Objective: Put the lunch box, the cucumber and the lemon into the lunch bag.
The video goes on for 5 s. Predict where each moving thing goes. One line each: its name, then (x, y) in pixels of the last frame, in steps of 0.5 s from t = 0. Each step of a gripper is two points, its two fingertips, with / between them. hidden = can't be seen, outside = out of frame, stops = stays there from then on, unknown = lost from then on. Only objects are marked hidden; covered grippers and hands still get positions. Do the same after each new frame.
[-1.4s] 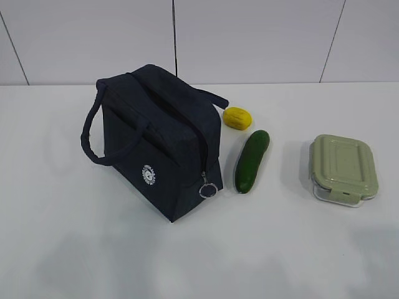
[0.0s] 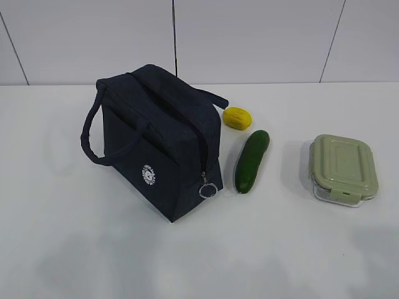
robot's right gripper: outside outside outside (264, 112)/outside outside (353, 131)/(371, 143) (371, 104)/(380, 122) (383, 143)/(392, 160) (385, 134)/(398, 154) (376, 151)/(389, 171) (372, 154)/(383, 174)

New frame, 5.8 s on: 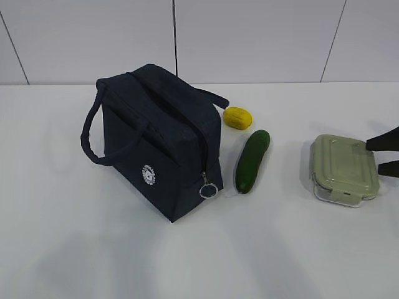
robot's right gripper: (369, 148)/(379, 169) (365, 156)/(375, 177) (364, 154)/(374, 176) (364, 154)/(374, 175) (364, 154)/(374, 175) (364, 154)/(374, 175) (361, 154)/(371, 175) (357, 154)/(367, 175) (357, 153)/(366, 174) (352, 158)/(363, 180) (346, 159)/(356, 180)

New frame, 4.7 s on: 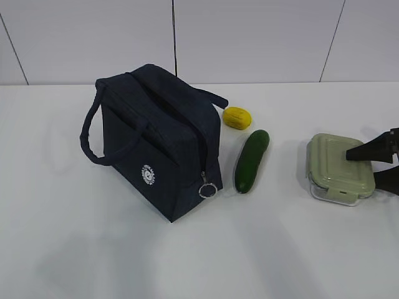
green-lidded lunch box: (340, 169) (337, 168) (337, 168) (335, 168) (334, 168) (334, 168) (334, 168) (333, 166) (332, 165) stops
robot's right gripper: (348, 158)/(358, 180) (346, 159)/(356, 180) (346, 159)/(356, 180) (347, 160)/(355, 178) (348, 162)/(355, 177) (348, 162)/(355, 177) (348, 163)/(355, 176) (348, 161)/(354, 175) stops

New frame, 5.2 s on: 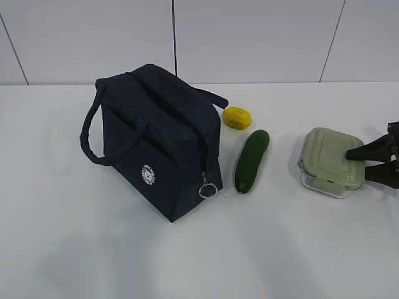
green-lidded lunch box: (332, 163) (334, 160) (335, 156) (339, 142) (329, 128) (325, 122) (325, 119) (325, 119) (325, 119) (325, 119) (322, 117)
robot's left gripper: outside outside outside outside outside outside (6, 111)/(21, 106) (113, 112)/(132, 107) (139, 111)/(158, 104) (142, 111)/(156, 105) (148, 107)/(148, 107)
robot's right gripper: (348, 158)/(354, 173) (349, 157)/(355, 172) (351, 151)/(357, 166) (356, 137)/(361, 152) (347, 121)/(353, 136) (342, 114)/(348, 129) stops

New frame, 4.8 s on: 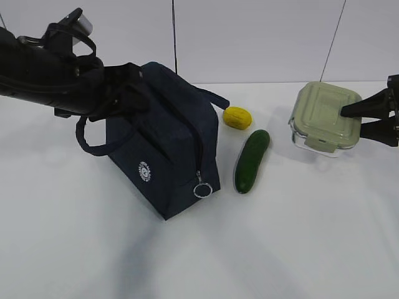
green-lidded lunch box: (325, 119) (319, 114) (300, 100) (268, 70) (231, 52) (208, 61) (204, 87) (201, 112) (200, 131) (176, 137) (173, 138)
navy lunch bag: (160, 138) (168, 144) (175, 150) (177, 153) (178, 154) (178, 154) (178, 154) (176, 154) (165, 154) (140, 154) (148, 149)
robot's left gripper: (144, 109)/(152, 105) (148, 116)/(149, 116) (156, 119)/(156, 119) (156, 122)/(157, 122) (157, 123)/(157, 123) (157, 122)/(157, 122) (159, 116)/(159, 116) (163, 106)/(164, 106) (165, 102)/(165, 102) (167, 104)/(167, 104) (176, 100)/(176, 100)
robot's right gripper: (341, 113)/(347, 129) (341, 112)/(347, 127) (313, 101)/(319, 117) (288, 58)/(294, 74) (246, 43)/(253, 60) (223, 48)/(231, 65) (219, 72)/(227, 87) (213, 105)/(223, 116) (208, 123)/(218, 132) (181, 122)/(191, 131) (180, 122)/(189, 130)

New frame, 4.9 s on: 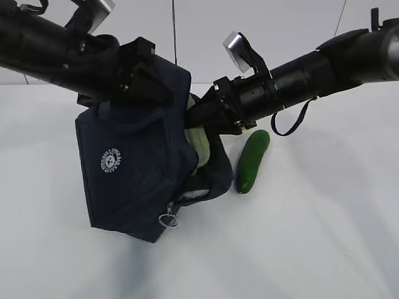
green-lidded lunch box: (174, 137) (168, 141) (167, 142) (175, 156) (171, 164) (165, 167) stops
navy lunch bag: (147, 149) (152, 145) (155, 144) (165, 156) (164, 158) stops
robot's left gripper: (174, 101)/(174, 101) (183, 91)/(183, 91) (185, 89)/(185, 89) (181, 94)/(181, 94) (162, 99)/(162, 99) (150, 97)/(150, 97) stops
robot's right gripper: (180, 122)/(189, 130) (176, 124)/(185, 130) (169, 127)/(179, 131) (164, 122)/(178, 128) (171, 137)/(184, 140) (187, 88)/(204, 89) (235, 95)/(262, 96) (248, 126)/(277, 128) (245, 139)/(272, 142) (244, 133)/(271, 136) (242, 144)/(269, 147)

